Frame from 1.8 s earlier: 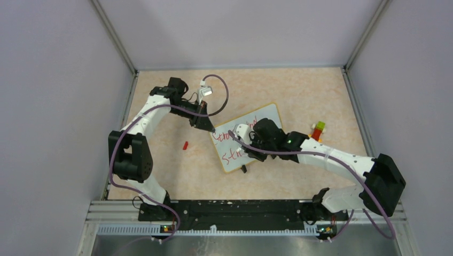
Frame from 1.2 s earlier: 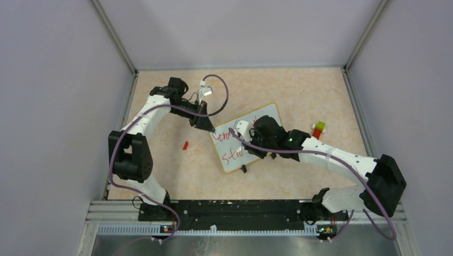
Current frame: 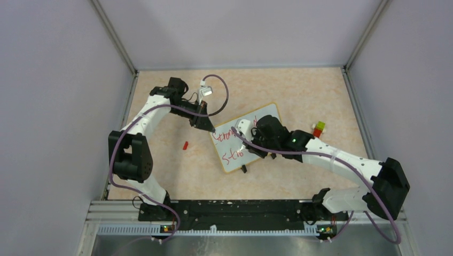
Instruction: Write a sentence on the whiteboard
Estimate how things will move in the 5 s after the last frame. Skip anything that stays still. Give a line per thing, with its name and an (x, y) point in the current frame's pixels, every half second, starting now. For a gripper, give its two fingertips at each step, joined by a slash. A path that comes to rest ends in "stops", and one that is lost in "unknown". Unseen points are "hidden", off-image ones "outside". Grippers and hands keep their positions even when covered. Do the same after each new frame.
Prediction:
robot's right gripper: (250, 149)/(250, 148) (251, 150)/(251, 148) (251, 150)/(252, 149) (251, 146)/(252, 145) (254, 150)/(255, 149) (257, 146)/(257, 145) (256, 145)/(256, 144) (252, 145)/(253, 143) (255, 147)/(256, 146) (256, 145)/(256, 143) (259, 153)/(259, 152)

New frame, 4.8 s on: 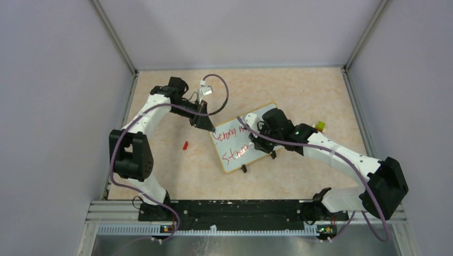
white marker pen: (257, 144) (256, 152) (256, 145) (262, 142) (265, 141) (264, 142) (266, 143) (264, 145) (266, 142) stops
robot's right gripper: (256, 146)/(257, 145) (256, 158)/(257, 157) (255, 149)/(256, 147) (263, 143)/(264, 142) (265, 142)/(265, 141) (263, 144)/(263, 143) (266, 145)/(267, 144) (264, 149)/(265, 148) (264, 145)/(265, 144) stops

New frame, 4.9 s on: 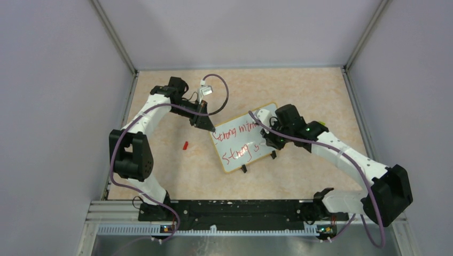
white marker pen: (268, 140) (270, 144) (269, 142) (269, 141) (270, 140) (274, 138) (273, 137) (274, 138) (275, 138) (276, 139) (277, 135)
robot's right gripper: (267, 143)/(268, 142) (270, 147)/(270, 146) (271, 141)/(272, 140) (266, 142)/(267, 141) (269, 143)/(270, 141) (274, 140)/(275, 139) (272, 140)/(273, 139) (274, 143)/(275, 142) (276, 139)/(276, 138) stops

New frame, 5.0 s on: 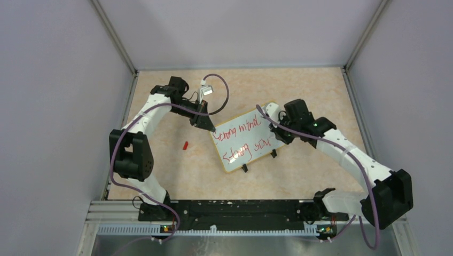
white marker pen: (277, 135) (278, 136) (280, 136) (282, 137) (281, 137) (281, 135) (279, 130) (274, 125) (271, 124) (270, 123) (266, 122)
robot's left gripper: (215, 130)/(215, 130) (215, 130)/(215, 130) (215, 129)/(215, 129) (215, 129)/(215, 129) (215, 129)/(215, 129) (215, 129)/(215, 129) (200, 106)/(206, 111) (174, 128)/(184, 131) (177, 143)/(187, 146) (186, 147)/(194, 151) (187, 145)/(187, 145)
robot's right gripper: (277, 137)/(278, 135) (278, 129)/(279, 128) (281, 142)/(281, 141) (282, 136)/(283, 135) (282, 138)/(283, 136) (282, 138)/(283, 137) (278, 125)/(279, 124) (271, 124)/(272, 123) (267, 122)/(268, 121) stops

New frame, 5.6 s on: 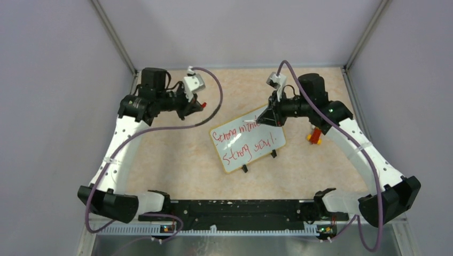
red marker cap: (203, 105) (225, 141) (227, 144) (229, 146) (229, 146) (231, 147) (234, 146) (234, 147) (233, 148) (237, 140) (241, 131)
white marker pen: (259, 121) (256, 132) (253, 138) (252, 140) (250, 141) (248, 142) (248, 141) (248, 142) (247, 143) (250, 136) (253, 129)
robot's left gripper: (201, 108)/(201, 108) (224, 143)/(224, 143) (226, 146)/(226, 146) (227, 147)/(227, 147) (227, 148)/(227, 148) (228, 150)/(228, 150) (233, 148)/(233, 148) (232, 149)/(232, 149) (232, 150)/(232, 150) (243, 132)/(244, 141) (224, 110)/(230, 127)
robot's right gripper: (257, 120)/(258, 119) (253, 131)/(253, 130) (250, 138)/(250, 137) (247, 141)/(247, 140) (246, 142)/(246, 141) (244, 143)/(244, 142) (242, 142)/(243, 142) (241, 144)/(241, 143) (240, 145)/(240, 144) (247, 136)/(247, 135) (253, 128)/(253, 128)

